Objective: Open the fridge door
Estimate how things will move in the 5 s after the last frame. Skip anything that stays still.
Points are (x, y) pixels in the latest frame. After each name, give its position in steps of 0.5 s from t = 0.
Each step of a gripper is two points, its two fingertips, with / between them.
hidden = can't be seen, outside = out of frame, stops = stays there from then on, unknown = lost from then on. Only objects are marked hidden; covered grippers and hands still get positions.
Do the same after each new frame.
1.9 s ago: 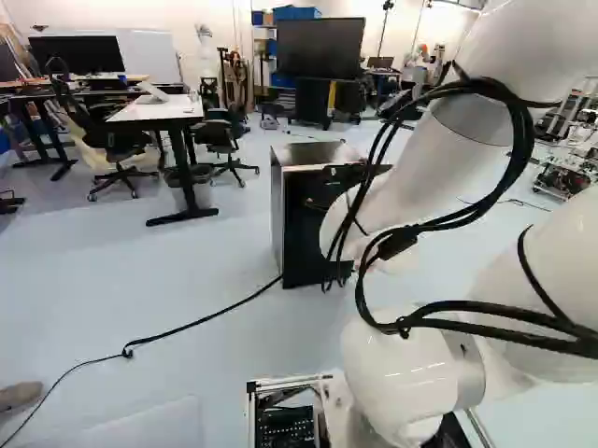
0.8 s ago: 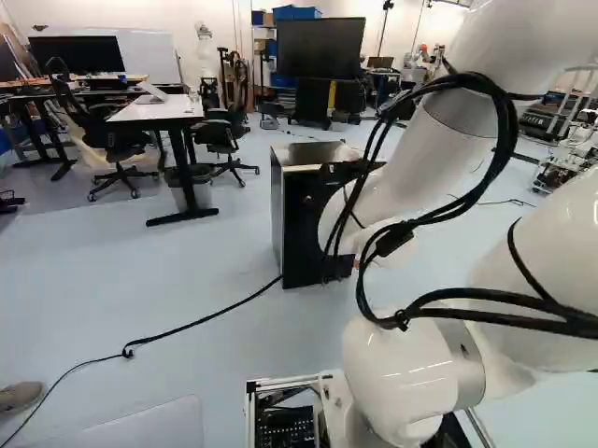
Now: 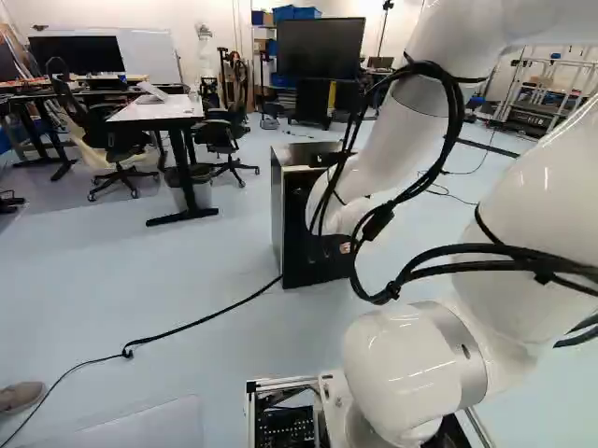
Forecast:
robot gripper: (320, 189)/(355, 189) (311, 182)/(343, 184) (303, 177)/(332, 182) (297, 174)/(323, 182) (295, 173)/(316, 184) (295, 173)/(311, 187) (295, 174)/(306, 190) (295, 175)/(303, 192) (298, 173)/(304, 190) (301, 172)/(306, 189) (304, 171)/(309, 189)

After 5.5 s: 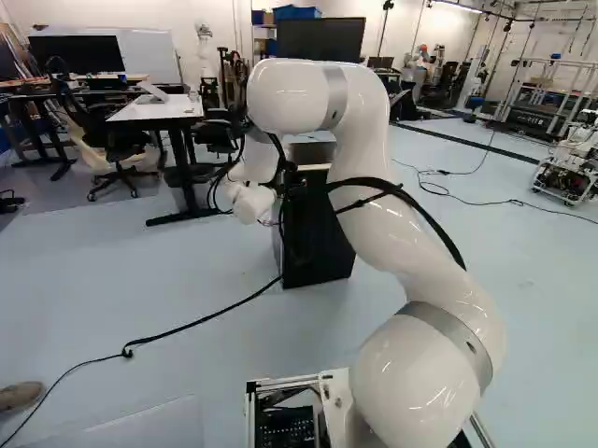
robot gripper: (307, 171)/(311, 188) (311, 172)/(313, 186) (317, 176)/(320, 187) (325, 182)/(327, 189) (320, 186)/(322, 199) (309, 182)/(313, 201) (308, 178)/(312, 196) (307, 174)/(311, 192) (309, 173)/(313, 189) (314, 178)/(316, 186) (324, 183)/(326, 189)

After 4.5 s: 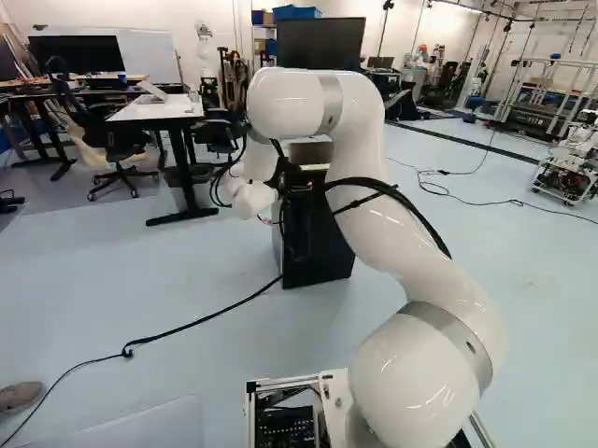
black mini fridge door: (323, 225) (325, 230) (331, 237) (336, 244) (346, 250) (357, 255) (365, 256) (374, 255) (384, 253) (391, 251) (396, 249)
black knotted cable: (134, 343) (135, 343) (138, 343) (142, 342) (149, 343) (157, 346) (163, 349) (169, 351) (175, 355) (179, 358) (184, 362)
robot gripper: (314, 178)/(316, 186) (324, 183)/(326, 189) (337, 195)/(338, 201) (349, 206)/(350, 213) (366, 217)/(366, 224) (383, 224)/(383, 230) (398, 224)/(397, 231) (411, 220)/(410, 226) (424, 210)/(423, 216) (432, 200)/(431, 206) (439, 191)/(438, 197)

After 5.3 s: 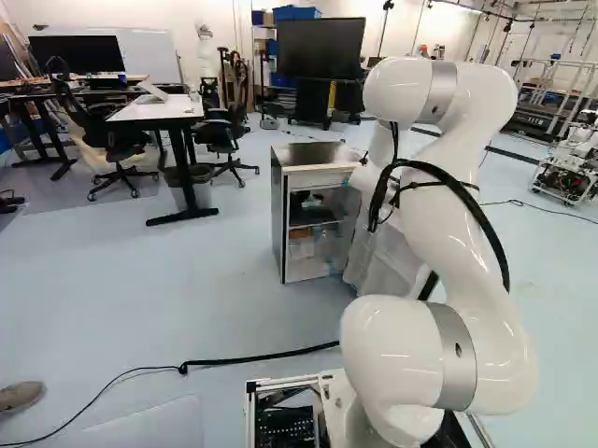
robot gripper: (442, 186)/(441, 192) (445, 179)/(443, 189) (440, 179)/(438, 195) (431, 185)/(429, 202) (421, 189)/(421, 206) (411, 192)/(414, 210) (405, 192)/(411, 209) (400, 190)/(410, 207) (392, 187)/(410, 203) (380, 187)/(405, 199) (365, 189)/(398, 197)

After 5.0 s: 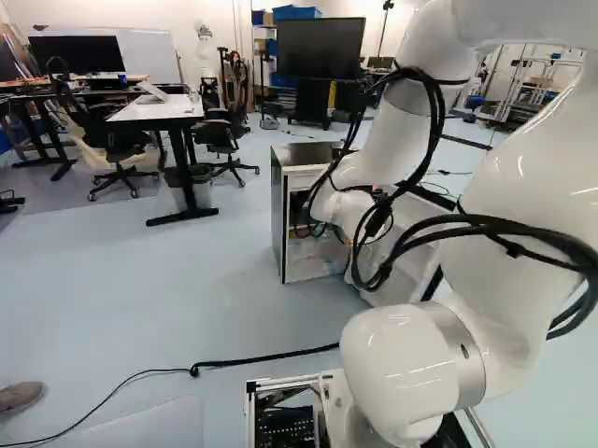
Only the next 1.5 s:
robot gripper: (365, 189)/(398, 197) (349, 195)/(385, 197) (340, 199)/(379, 198) (336, 202)/(376, 200)

